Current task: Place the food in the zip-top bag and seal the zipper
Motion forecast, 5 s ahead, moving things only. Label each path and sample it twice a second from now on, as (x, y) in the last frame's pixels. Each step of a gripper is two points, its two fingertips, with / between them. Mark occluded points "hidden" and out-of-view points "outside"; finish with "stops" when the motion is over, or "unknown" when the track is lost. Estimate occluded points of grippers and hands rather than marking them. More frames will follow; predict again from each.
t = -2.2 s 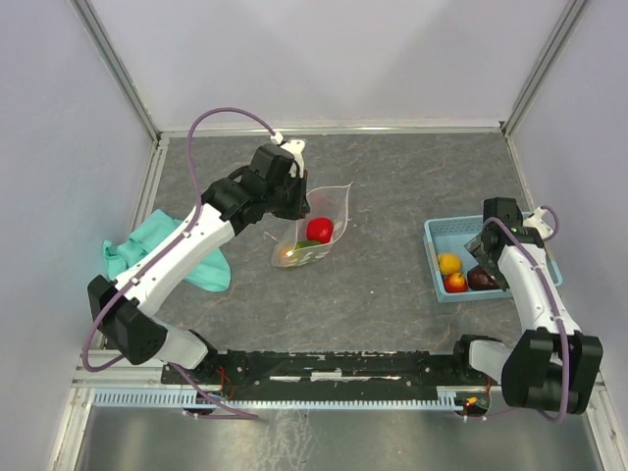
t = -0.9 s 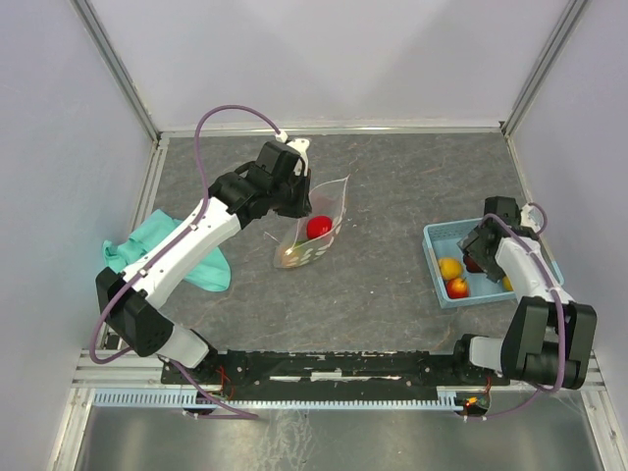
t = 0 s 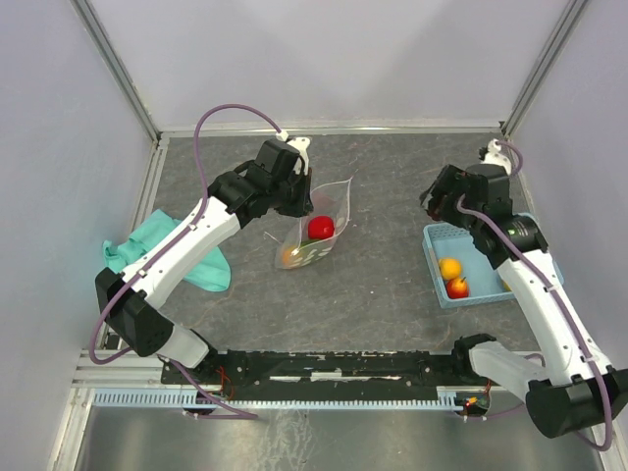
clear dotted zip-top bag: (316, 227) (316, 227) (314, 227) (312, 229) (314, 229) (315, 228) (317, 228) (327, 220) (324, 226) (317, 224) (314, 226)
large dark red fruit: (438, 202) (368, 185) (332, 191) (336, 209) (321, 232) (308, 241) (296, 250) (312, 243) (307, 249) (296, 249) (292, 249)
bright red apple: (321, 228) (321, 228) (320, 228) (316, 227) (317, 225) (318, 225) (320, 226) (337, 216) (331, 221) (317, 222) (317, 224)
small orange-yellow fruit: (289, 256) (289, 256) (288, 255) (287, 254) (290, 256) (288, 257) (286, 258) (310, 257) (310, 267) (298, 267) (291, 265)
robot's left gripper: (313, 209)/(313, 209) (313, 209)/(313, 209) (312, 208)/(312, 208) (312, 208)/(312, 208) (312, 208)/(312, 208) (312, 208)/(312, 208) (312, 209)/(312, 209) (303, 205)/(303, 205) (297, 206)/(297, 206) stops
robot's right gripper: (423, 196)/(451, 209) (344, 183)/(369, 185) (315, 198)/(338, 197) (323, 216)/(347, 214) (325, 215)/(352, 214) (334, 204)/(363, 203) (344, 209)/(363, 208) (362, 193)/(362, 193) (361, 199)/(361, 199) (364, 206)/(381, 203) (422, 233)/(451, 236)

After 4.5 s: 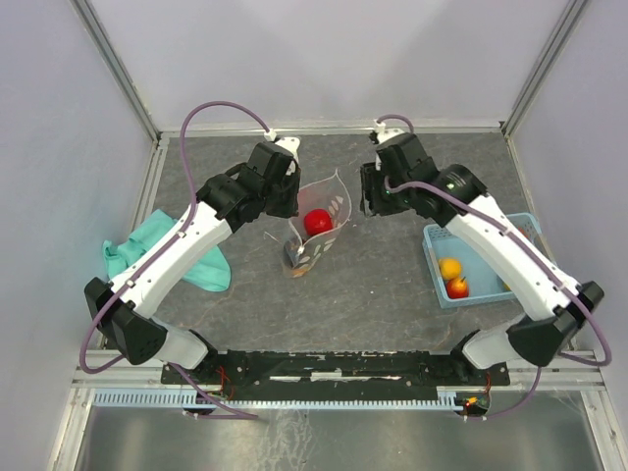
small yellow fruit: (449, 268) (449, 268) (449, 268) (449, 270) (450, 269) (454, 262) (455, 233) (399, 204) (339, 200) (315, 211) (319, 230)
robot's right gripper: (363, 206)/(380, 203) (422, 233)/(450, 235) (444, 253)/(474, 264) (438, 266)/(465, 281) (435, 270)/(459, 285) (443, 266)/(462, 276) (443, 233)/(464, 241) (393, 212)/(415, 213) (320, 213)/(339, 206) (308, 226)/(326, 219) (308, 231)/(332, 223)

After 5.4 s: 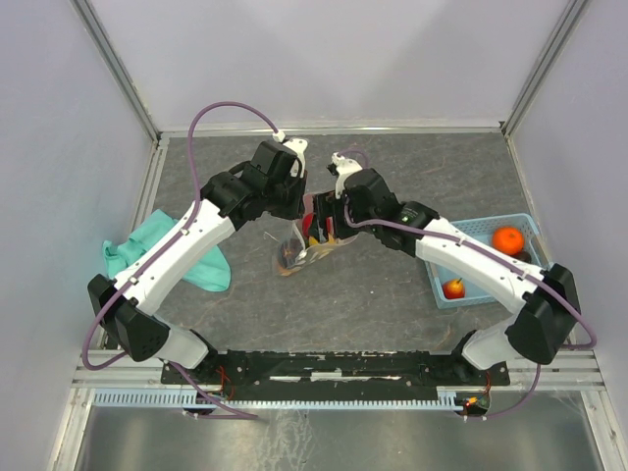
red-yellow peach: (453, 288) (453, 288) (453, 288) (453, 288) (451, 288) (446, 288) (445, 284) (445, 257) (418, 227) (363, 205) (324, 209)
robot's right gripper: (309, 231)/(334, 222) (350, 216)/(380, 207) (427, 244)/(461, 246) (446, 270)/(473, 278) (443, 282)/(466, 290) (434, 288)/(460, 297) (433, 287)/(455, 295) (439, 259)/(461, 268) (407, 222)/(430, 226) (340, 212)/(361, 205) (311, 215)/(330, 203)

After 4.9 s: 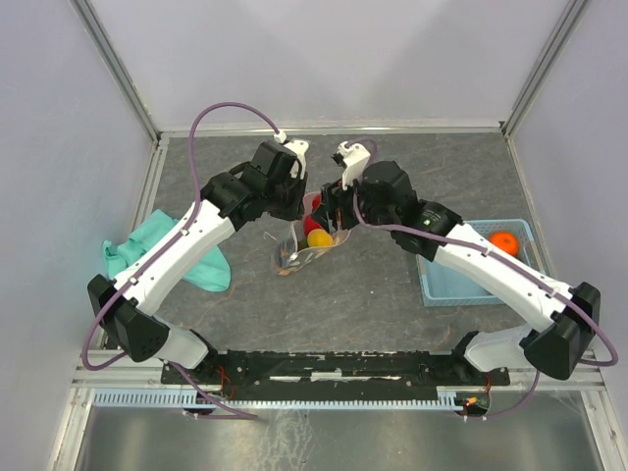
large dark red fruit: (290, 252) (289, 254) (291, 255) (291, 255) (290, 255) (299, 256) (306, 262) stops
red-yellow peach: (323, 205) (329, 219) (330, 219) (331, 219) (331, 219) (334, 218) (338, 221) (338, 221) (336, 220) stops
small orange-yellow fruit: (286, 267) (286, 268) (286, 269) (284, 269) (284, 269) (294, 272) (303, 278) stops
robot's right gripper: (314, 214)/(333, 202) (316, 219)/(335, 207) (321, 214)/(345, 202) (331, 206)/(356, 197) (351, 210)/(366, 210) (353, 221)/(353, 221) (353, 212)/(353, 212) (367, 209)/(389, 209) (434, 221)/(463, 230) (477, 237)/(505, 254) (491, 235)/(520, 252)

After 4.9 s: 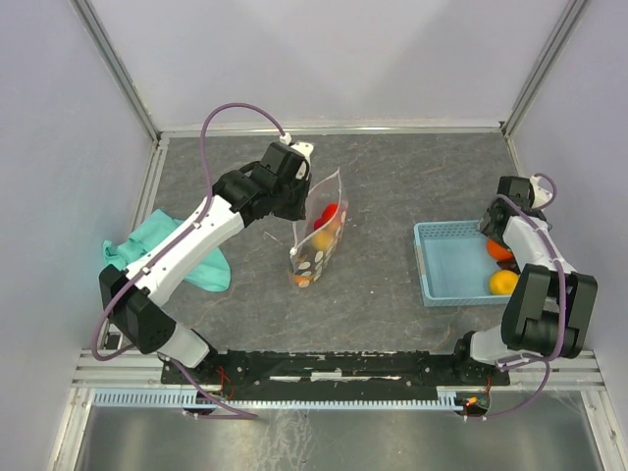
round orange: (500, 247) (499, 244) (497, 240) (489, 236) (476, 236) (474, 236) (466, 232) (435, 218) (378, 200) (334, 201) (331, 213)
large yellow lemon: (502, 283) (498, 279) (495, 275) (494, 272) (494, 272) (494, 272) (494, 272) (494, 272) (494, 272) hidden hidden
robot's right gripper: (491, 235)/(520, 253) (482, 240)/(511, 255) (478, 237)/(506, 251) (475, 227)/(504, 239) (460, 229)/(488, 240) (460, 233)/(485, 244) (456, 228)/(482, 238) (427, 221)/(455, 225) (367, 204)/(395, 197) (315, 206)/(339, 190) (316, 224)/(338, 207)

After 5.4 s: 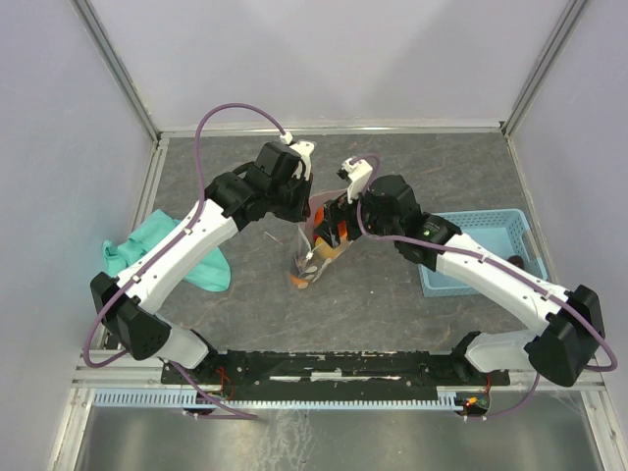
round orange: (329, 222) (327, 249) stops
large yellow lemon: hidden hidden hidden (494, 272) (494, 272) (492, 272) (485, 271) (478, 270) (457, 252) (436, 233) (414, 214)
robot's right gripper: (315, 229)/(338, 212) (315, 217)/(341, 201) (366, 217)/(399, 211) (436, 240)/(471, 247) (465, 252)/(498, 267) (478, 256)/(508, 275) (473, 261)/(500, 280) (464, 263)/(490, 281) (461, 252)/(485, 269) (439, 235)/(465, 247) (399, 210)/(426, 213)

